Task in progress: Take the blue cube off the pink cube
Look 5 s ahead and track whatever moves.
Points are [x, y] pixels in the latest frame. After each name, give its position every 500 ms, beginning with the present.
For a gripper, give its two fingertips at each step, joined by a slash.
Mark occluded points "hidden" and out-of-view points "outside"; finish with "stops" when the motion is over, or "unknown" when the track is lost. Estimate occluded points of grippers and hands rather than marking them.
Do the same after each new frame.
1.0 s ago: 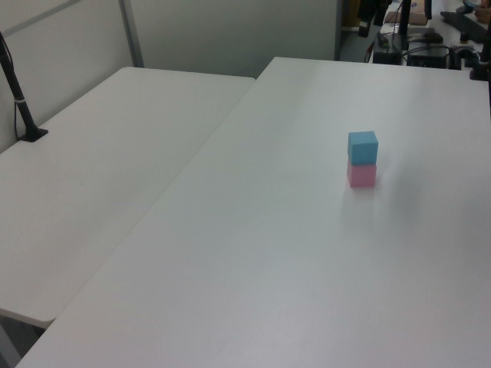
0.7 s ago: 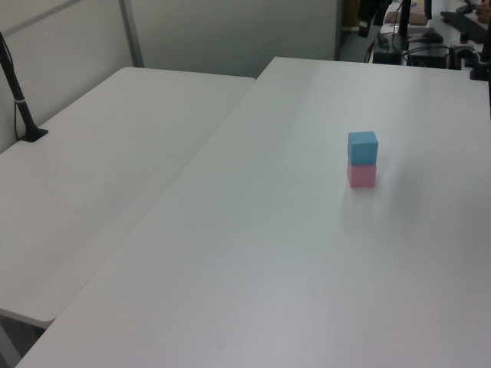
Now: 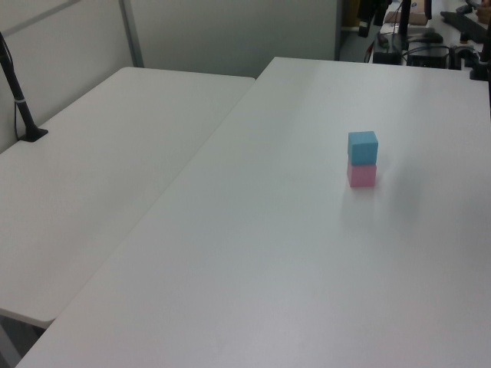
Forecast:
blue cube: [362, 148] [362, 148] [362, 148] [362, 148] [362, 148] [364, 149] [385, 114] [366, 101] [347, 112] [331, 131] [331, 131]
gripper: [378, 26]/[364, 37] [375, 33]/[367, 46] [376, 73]/[380, 88] [377, 114]/[385, 130] [368, 132]/[374, 151] [369, 140]/[373, 152] [390, 106]/[394, 115] [379, 85]/[380, 95] [348, 115]/[347, 125] [339, 114]/[335, 129] [363, 65]/[354, 80]

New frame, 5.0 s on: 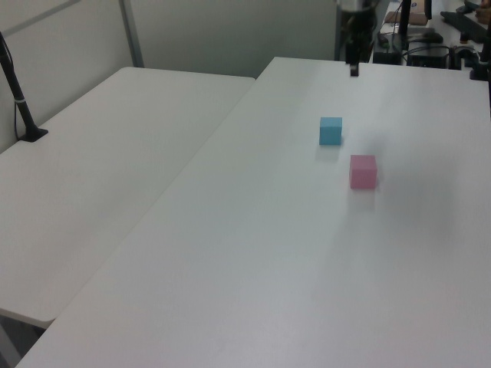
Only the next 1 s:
gripper: [364, 64]/[355, 79] [405, 18]/[392, 30] [405, 17]/[391, 29]

